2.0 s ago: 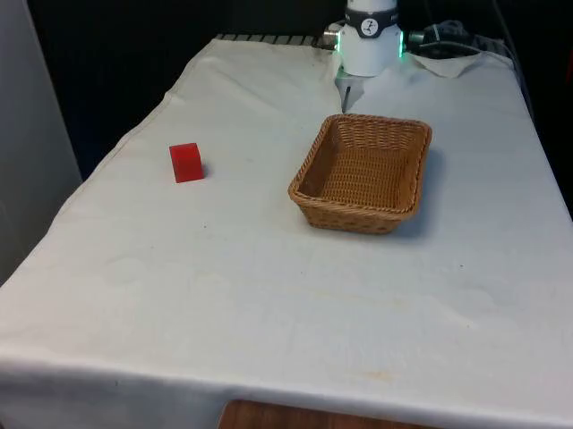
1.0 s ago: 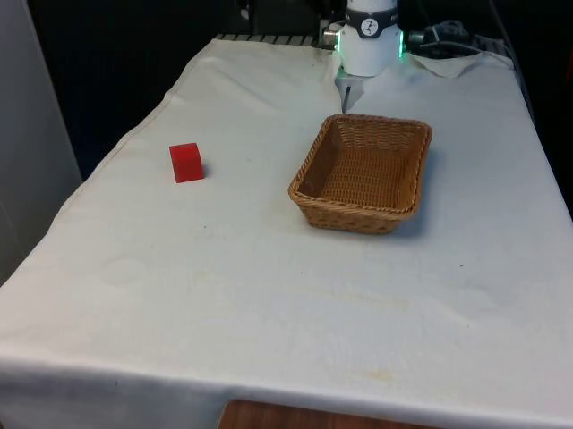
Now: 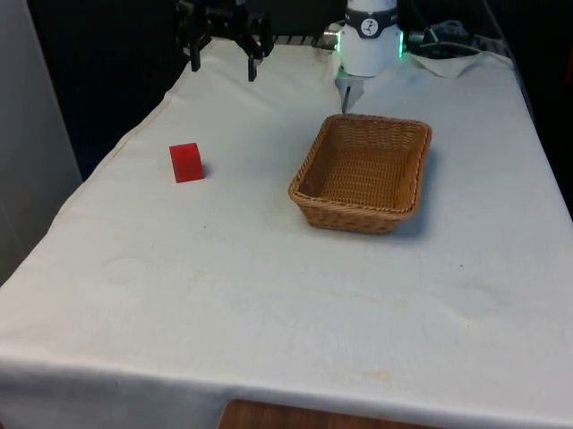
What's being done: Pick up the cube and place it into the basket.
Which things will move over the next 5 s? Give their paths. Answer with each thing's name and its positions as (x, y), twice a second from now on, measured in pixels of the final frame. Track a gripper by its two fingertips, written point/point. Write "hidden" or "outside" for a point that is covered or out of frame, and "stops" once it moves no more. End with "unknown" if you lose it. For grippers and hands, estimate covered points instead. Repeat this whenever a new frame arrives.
red cube: (186, 163) (186, 163) (186, 163) (186, 163) (186, 163) (186, 163) (186, 163) (186, 162) (184, 159) (187, 148) (196, 139)
black two-finger gripper: (195, 71)/(252, 80) (175, 83)/(228, 94) (161, 97)/(212, 109) (157, 114)/(210, 126) (156, 128)/(209, 139) (158, 140)/(212, 148) (160, 153)/(213, 158) (160, 159)/(208, 163) (168, 161)/(200, 164) (170, 150)/(204, 154) (179, 140)/(214, 144)

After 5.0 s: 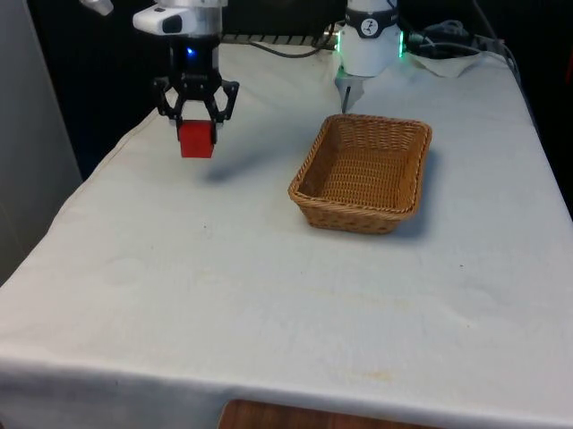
red cube: (196, 139) (211, 136) (221, 120) (235, 99) (257, 83) (288, 77) (324, 80) (356, 106) (365, 134) (358, 158) (360, 168)
black two-finger gripper: (179, 140)/(214, 144) (194, 139)/(229, 142) (204, 122)/(239, 124) (217, 102)/(255, 103) (238, 86)/(277, 86) (269, 81)/(309, 80) (304, 85)/(344, 83) (337, 110)/(377, 109) (346, 138)/(384, 137) (338, 159)/(377, 158) (329, 161)/(382, 160)

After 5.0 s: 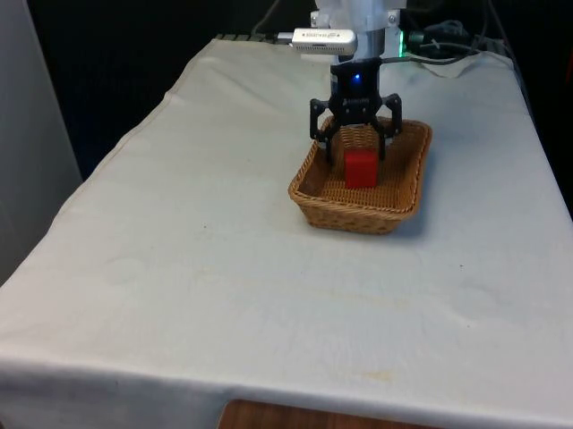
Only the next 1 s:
black two-finger gripper: (329, 161)/(382, 160) (326, 153)/(384, 151) (334, 137)/(395, 135)

